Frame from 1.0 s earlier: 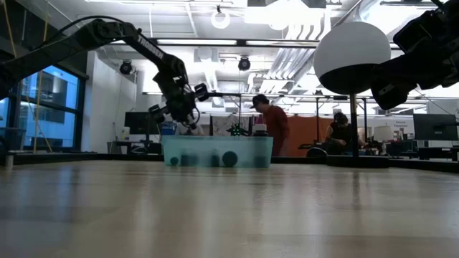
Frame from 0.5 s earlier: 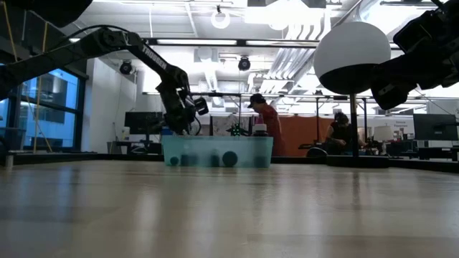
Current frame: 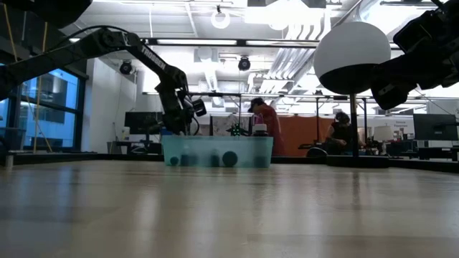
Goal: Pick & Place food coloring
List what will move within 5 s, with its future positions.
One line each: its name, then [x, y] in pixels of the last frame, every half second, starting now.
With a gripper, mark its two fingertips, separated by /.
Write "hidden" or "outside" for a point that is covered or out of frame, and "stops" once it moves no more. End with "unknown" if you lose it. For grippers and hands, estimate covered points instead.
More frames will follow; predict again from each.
robot's left gripper: [183, 136]/[186, 135] [180, 137]/[187, 135] [180, 140]/[190, 136] [195, 114]/[202, 109] [217, 34]/[221, 26] outside outside outside [131, 31]/[128, 17] [121, 39]/[115, 24] [122, 48]/[116, 34]

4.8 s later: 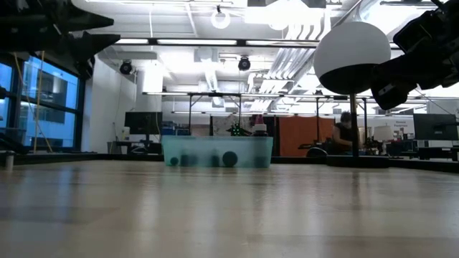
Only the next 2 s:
robot's left gripper: [122, 39]/[115, 24] [122, 57]/[118, 46] [126, 56]/[121, 45] [121, 74]/[115, 63] [121, 75]/[115, 63]

